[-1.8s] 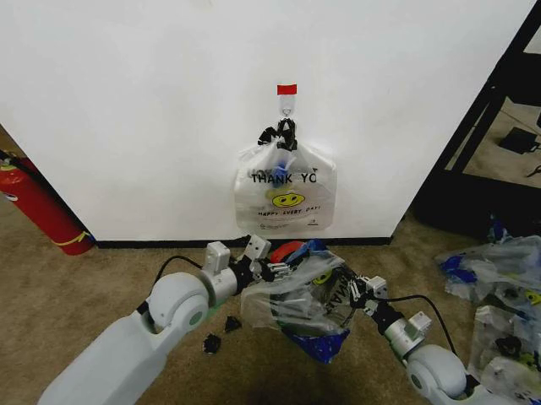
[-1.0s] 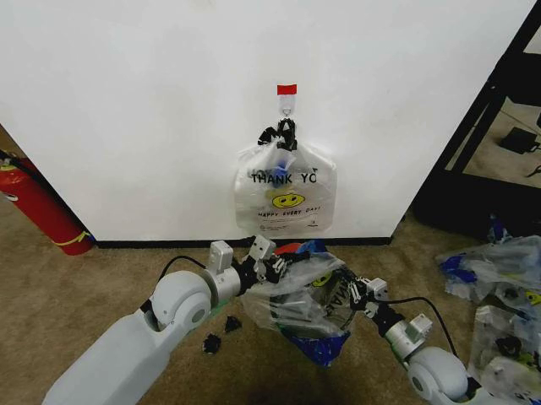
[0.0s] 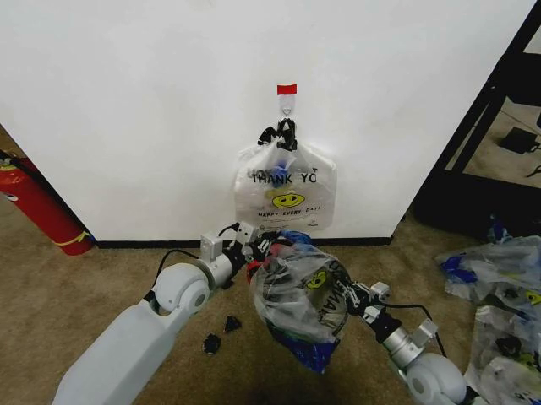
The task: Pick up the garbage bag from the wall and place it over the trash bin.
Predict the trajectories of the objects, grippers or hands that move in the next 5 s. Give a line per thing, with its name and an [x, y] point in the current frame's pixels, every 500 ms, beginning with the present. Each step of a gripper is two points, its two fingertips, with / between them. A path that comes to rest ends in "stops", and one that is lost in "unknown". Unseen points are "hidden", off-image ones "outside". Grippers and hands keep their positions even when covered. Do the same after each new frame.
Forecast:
translucent smiley bag with blue handles: [301, 298] [303, 296] [321, 270] [320, 265] [320, 263] [324, 262] [325, 259] [318, 267] [322, 264] stops
round black and red trash bin: [298, 290] [303, 290] [320, 269] [320, 265] [320, 262] [324, 261] [325, 258] [316, 267] [320, 263] stops
robot's left gripper: [274, 238]/[275, 239] [266, 217]/[283, 222] [235, 277]/[267, 279] [277, 301]/[306, 300] [300, 305]/[311, 304] [306, 306]/[307, 306] [303, 305]/[303, 305] [267, 299]/[267, 299] [264, 310]/[271, 312] [273, 297]/[298, 311] [273, 310]/[306, 326]
robot's right gripper: [333, 270]/[333, 270] [335, 275]/[335, 275] [352, 264]/[352, 264] [353, 258]/[353, 258] [354, 256]/[354, 256] [357, 255]/[357, 255] [358, 255]/[358, 255] [351, 261]/[351, 261] [355, 259]/[355, 259] stops

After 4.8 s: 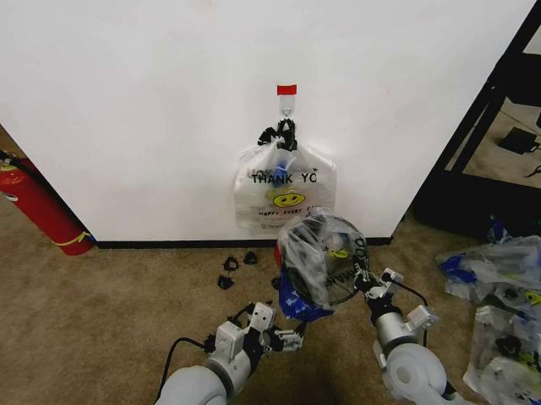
translucent smiley bag with blue handles: [323, 262] [322, 261] [322, 261] [321, 260] [315, 265] [307, 269] [307, 265] [308, 261] [294, 269] [268, 274] [254, 268]
round black and red trash bin: [322, 260] [321, 260] [321, 261] [320, 262] [316, 266] [312, 270] [312, 267] [314, 262] [297, 270] [269, 273] [255, 269]
robot's left gripper: [273, 304]/[305, 321] [278, 300]/[310, 311] [290, 301]/[304, 306] [290, 302]/[290, 302] [268, 296]/[268, 296] [253, 294]/[256, 295] [249, 297]/[268, 308] [239, 294]/[269, 312] [239, 267]/[276, 279] [261, 267]/[280, 274] [255, 273]/[255, 273]
robot's right gripper: [356, 256]/[356, 256] [355, 257]/[355, 257] [354, 257]/[354, 257] [354, 256]/[354, 256] [349, 264]/[349, 264] [344, 267]/[344, 267] [345, 260]/[345, 260] [347, 259]/[347, 259] [332, 266]/[332, 266] [301, 264]/[301, 264] [289, 254]/[289, 254]

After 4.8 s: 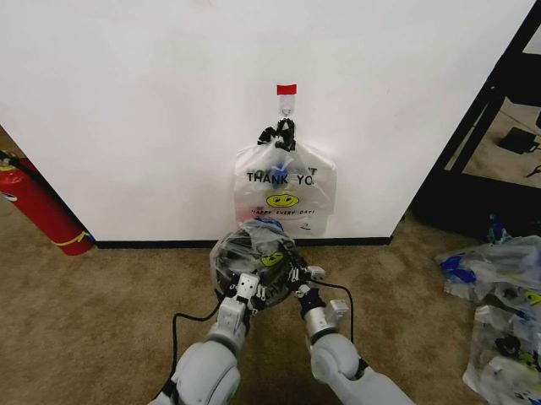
translucent smiley bag with blue handles: [257, 264] [249, 275] [241, 285] [233, 298] [238, 298] [237, 302] [238, 300] [233, 302] [233, 304] [233, 306] [239, 303]
round black and red trash bin: [259, 264] [250, 276] [242, 287] [236, 300] [240, 300] [239, 304] [240, 301] [237, 305] [236, 305] [236, 305] [242, 302]
robot's left gripper: [257, 272]/[262, 274] [252, 271]/[252, 271] [236, 268]/[236, 268] [227, 275]/[227, 275] [240, 273]/[240, 273] [241, 278]/[241, 278] [233, 286]/[233, 286] [246, 285]/[246, 285] [223, 282]/[224, 282] [238, 296]/[238, 296] [245, 290]/[245, 290]
robot's right gripper: [291, 255]/[291, 255] [285, 260]/[285, 260] [277, 276]/[277, 276] [273, 284]/[273, 284] [276, 284]/[276, 284] [274, 287]/[274, 287] [276, 284]/[276, 284] [271, 287]/[271, 287] [274, 288]/[274, 288] [276, 282]/[276, 282] [272, 287]/[272, 287]

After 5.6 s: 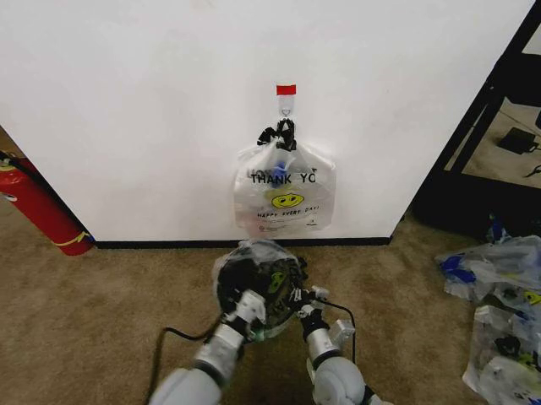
translucent smiley bag with blue handles: [260, 289] [271, 277] [272, 274] [267, 276] [271, 274] [278, 278] [284, 290] stops
round black and red trash bin: [261, 289] [273, 277] [273, 274] [269, 276] [273, 274] [279, 279] [285, 292] stops
robot's left gripper: [264, 287]/[264, 287] [211, 281]/[211, 281] [233, 310]/[233, 310] [222, 311]/[222, 311] [243, 321]/[245, 321] [221, 302]/[239, 314] [213, 305]/[242, 325] [210, 305]/[240, 324] [213, 279]/[246, 291] [143, 226]/[186, 221] [138, 215]/[181, 211]
robot's right gripper: [291, 276]/[291, 276] [306, 269]/[305, 269] [308, 269]/[308, 269] [301, 276]/[301, 276] [304, 273]/[304, 273] [314, 291]/[314, 291] [319, 294]/[318, 293] [325, 298]/[311, 289] [336, 252]/[304, 252] [427, 224]/[379, 224] [421, 245]/[373, 244]

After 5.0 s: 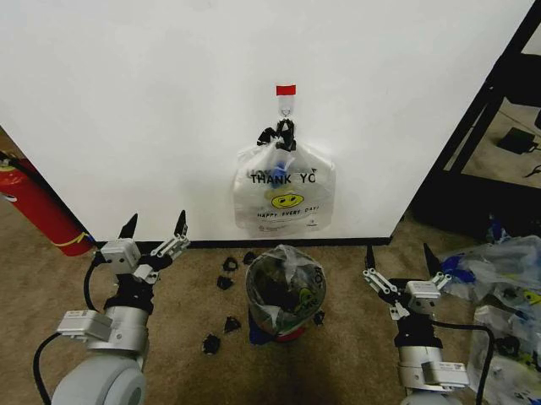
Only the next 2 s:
robot's left gripper: [138, 215]/[181, 211] [144, 220]/[189, 218] [157, 223]/[201, 222] [164, 219]/[205, 219] [155, 218]/[197, 217]
robot's right gripper: [421, 245]/[373, 244] [414, 249]/[367, 250] [407, 248]/[362, 249] [412, 254]/[367, 253] [404, 247]/[360, 248]

